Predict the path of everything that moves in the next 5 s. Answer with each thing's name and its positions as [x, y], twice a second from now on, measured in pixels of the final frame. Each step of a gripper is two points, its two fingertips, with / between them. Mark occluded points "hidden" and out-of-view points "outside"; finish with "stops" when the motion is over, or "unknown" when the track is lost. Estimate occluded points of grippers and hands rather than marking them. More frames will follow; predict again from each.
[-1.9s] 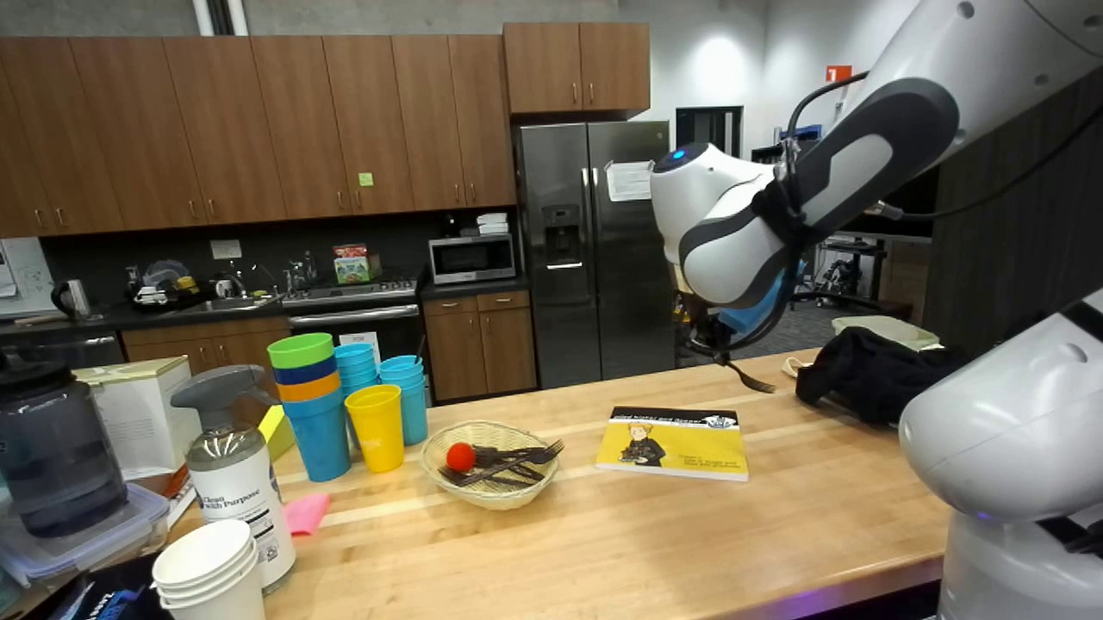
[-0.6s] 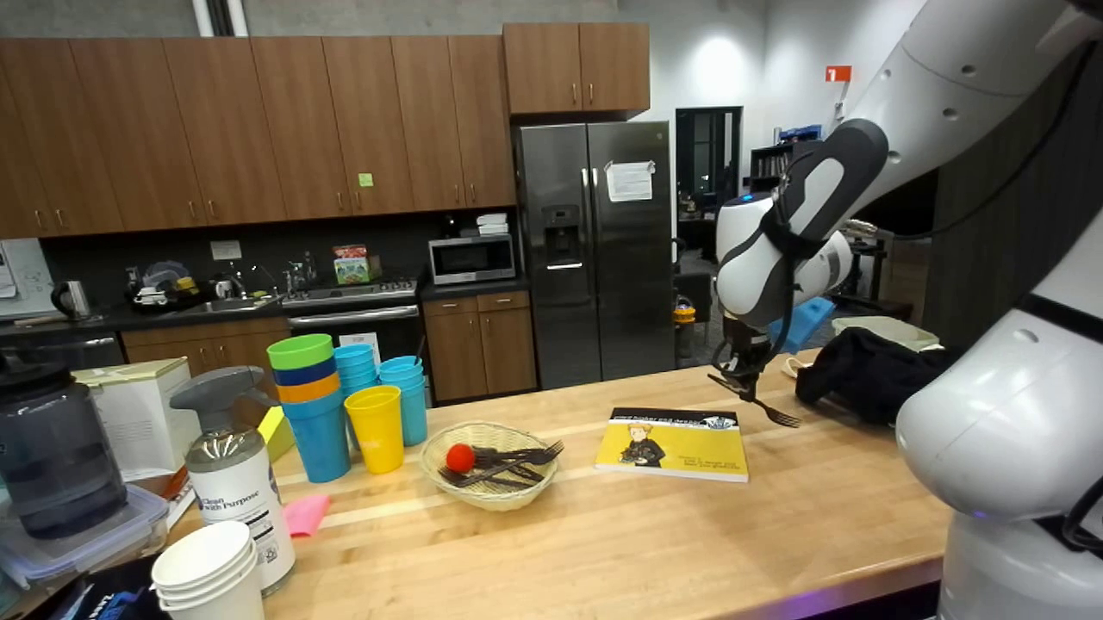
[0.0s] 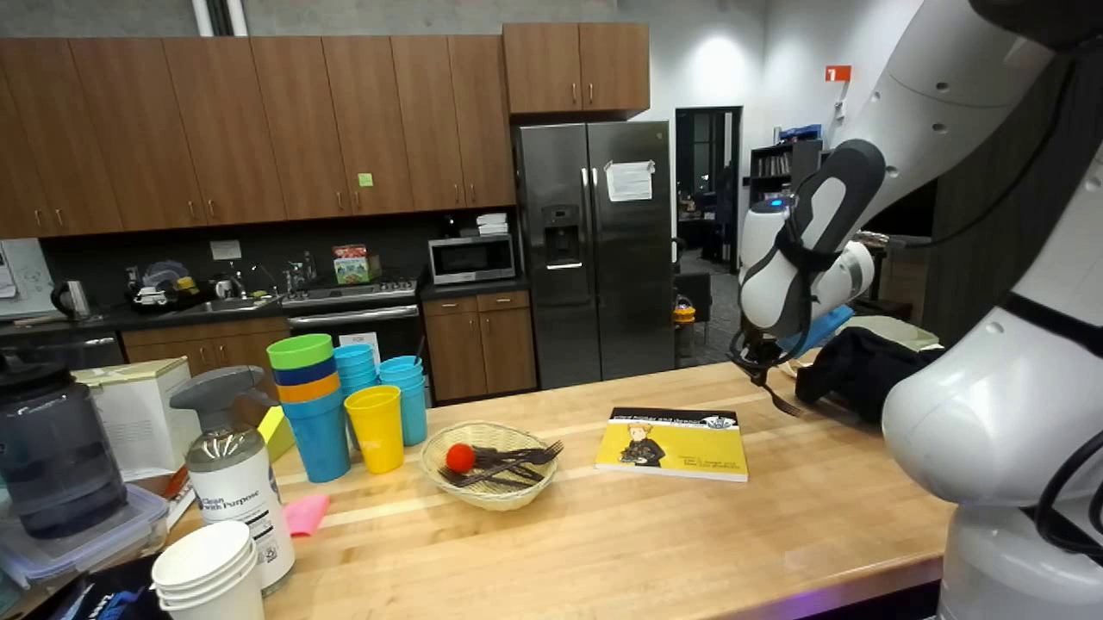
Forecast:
dark fork: [769, 391] [778, 399] [793, 410] [797, 420] [817, 431] [825, 419] [818, 408] [803, 407] [791, 415] [795, 433] [798, 441]
gripper: [758, 382]/[757, 383] [771, 392]/[770, 394] [785, 407]/[783, 408] [787, 415]/[786, 417] [809, 429]/[808, 430] [821, 416]/[820, 417] [817, 406]/[817, 407] [803, 401]/[803, 402] [788, 413]/[788, 415] [789, 432]/[789, 434] [791, 439]/[791, 441]

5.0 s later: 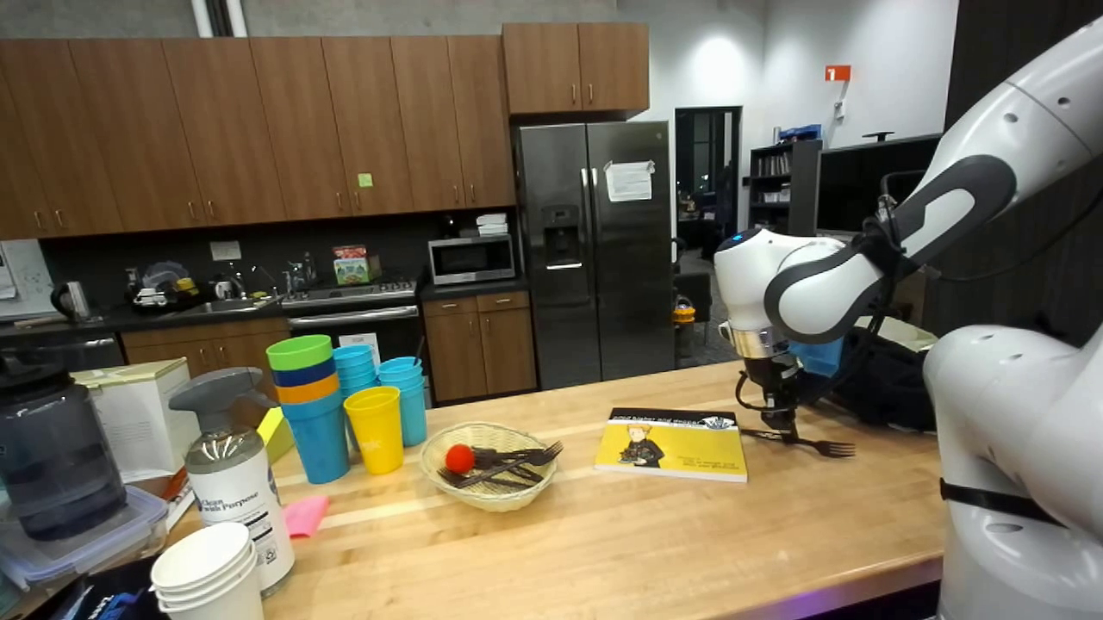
dark fork: [798, 441] [786, 439] [775, 438] [767, 435] [757, 426] [731, 411] [699, 393] [675, 378] [670, 369] [674, 364] [677, 361]
yellow book: [672, 443] [664, 444] [653, 446] [643, 447] [636, 444] [631, 440] [627, 436] [626, 433] [630, 441] [634, 449] [634, 449]
gripper: [791, 439]/[791, 441] [781, 438]/[780, 440] [768, 436]/[767, 438] [759, 434]/[758, 436] [751, 427]/[750, 429] [718, 401]/[717, 403] [686, 386]/[685, 388] [664, 376]/[663, 378] [658, 365]/[657, 367] [662, 361]/[661, 363] [663, 356]/[662, 359]

